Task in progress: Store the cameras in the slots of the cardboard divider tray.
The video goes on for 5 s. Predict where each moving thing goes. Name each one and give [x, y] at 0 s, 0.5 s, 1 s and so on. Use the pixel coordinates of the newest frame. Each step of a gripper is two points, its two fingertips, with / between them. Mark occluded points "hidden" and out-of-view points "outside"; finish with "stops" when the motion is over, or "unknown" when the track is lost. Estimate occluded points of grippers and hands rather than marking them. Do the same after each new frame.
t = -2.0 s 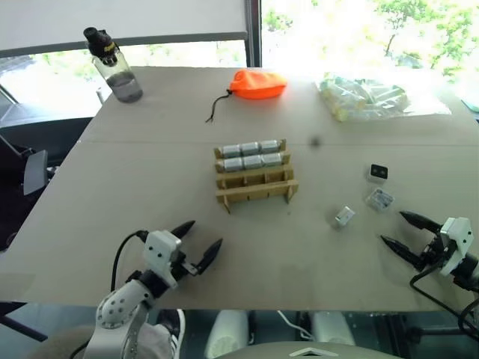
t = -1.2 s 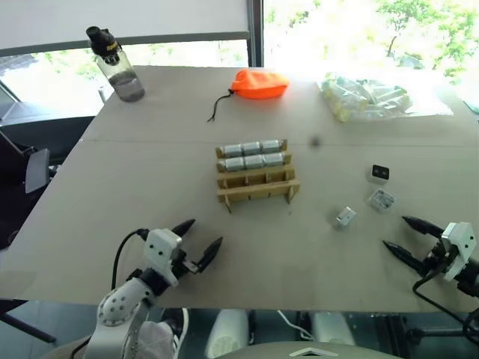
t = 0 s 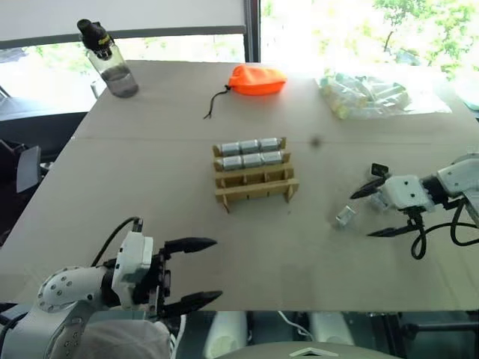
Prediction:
small silver camera: [345, 217] [323, 206] [294, 192] [258, 170] [231, 174] [231, 179] stops
small silver-grey camera: [380, 200] [380, 200] [380, 200] [380, 200] hidden hidden hidden [380, 200] [380, 200] [380, 200] [329, 179]
left gripper: [217, 242]/[223, 292] [222, 241]/[227, 290] [224, 237]/[230, 285] [215, 225]/[224, 270] [174, 198]/[196, 230] [171, 202]/[194, 230] [183, 198]/[202, 229] [226, 184]/[237, 223] [247, 177]/[250, 218] [246, 183]/[250, 223] [246, 174]/[257, 209]
right gripper: [350, 198]/[367, 235] [319, 190]/[332, 220] [292, 180]/[299, 201] [258, 162]/[260, 177] [231, 166]/[233, 181] [231, 169]/[233, 184] [241, 153]/[242, 185] [344, 128]/[329, 162] [395, 181]/[375, 204] [385, 188]/[366, 209] [321, 169]/[322, 188]

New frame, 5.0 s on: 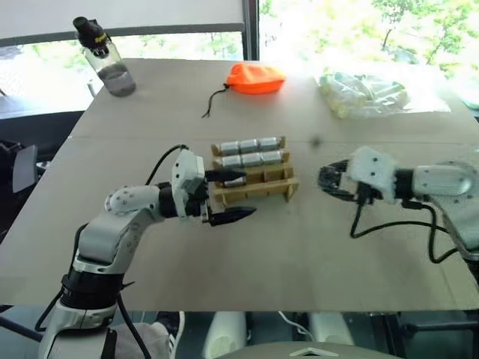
small silver-grey camera: [329, 179] [276, 181] [255, 194] [252, 196] [253, 192] [250, 174] [257, 168] [257, 169] [257, 172] [257, 174] [257, 176]
left gripper: [246, 174]/[257, 209] [244, 175]/[258, 203] [244, 175]/[256, 199] [249, 185]/[254, 194] [249, 181]/[255, 193] [250, 162]/[255, 176] [260, 157]/[263, 170] [260, 158]/[264, 172] [260, 162]/[264, 176] [261, 163]/[265, 178] [264, 164]/[265, 185]
right gripper: [321, 169]/[322, 188] [272, 171]/[278, 188] [249, 182]/[258, 199] [245, 180]/[257, 201] [252, 174]/[267, 208] [305, 188]/[291, 218] [326, 198]/[305, 226] stops

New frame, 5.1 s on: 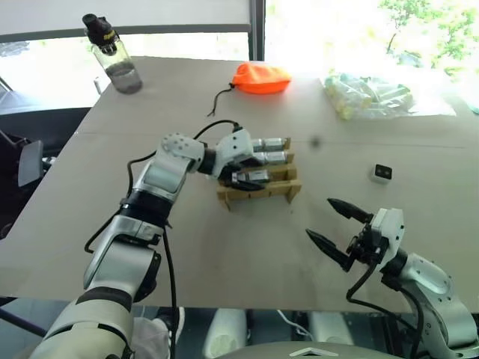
black-faced silver camera: [379, 174] [379, 174] [379, 174] [379, 174] [369, 175] [321, 177] [307, 182] [293, 187] [284, 187] [283, 170] [279, 162]
left gripper: [264, 164]/[265, 187] [264, 147]/[272, 183] [253, 154]/[265, 191] [245, 155]/[262, 192] [254, 153]/[270, 190] [270, 158]/[280, 189] [275, 167]/[283, 192] [281, 175]/[286, 194] [284, 178]/[288, 193] [283, 160]/[290, 176] [279, 153]/[287, 169]
right gripper: [327, 198]/[305, 229] [373, 168]/[341, 182] [381, 168]/[356, 174] [387, 170]/[363, 174] [376, 171]/[361, 177] [321, 165]/[321, 187] [307, 170]/[308, 189] [293, 175]/[295, 192] [288, 179]/[290, 198] [316, 191]/[302, 213] [342, 200]/[316, 220]

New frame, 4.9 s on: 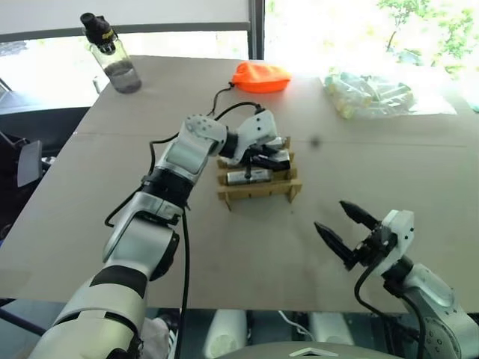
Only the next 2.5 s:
black-faced silver camera: [279, 160] [280, 171] stops
left gripper: [278, 151]/[287, 167] [280, 162]/[288, 177] [279, 163]/[287, 178] [280, 158]/[285, 187] [260, 168]/[272, 197] [234, 223]/[257, 247]
right gripper: [340, 200]/[314, 221] [352, 196]/[324, 216] [353, 194]/[325, 215] [345, 197]/[319, 223] [354, 200]/[331, 228] [370, 203]/[351, 229]

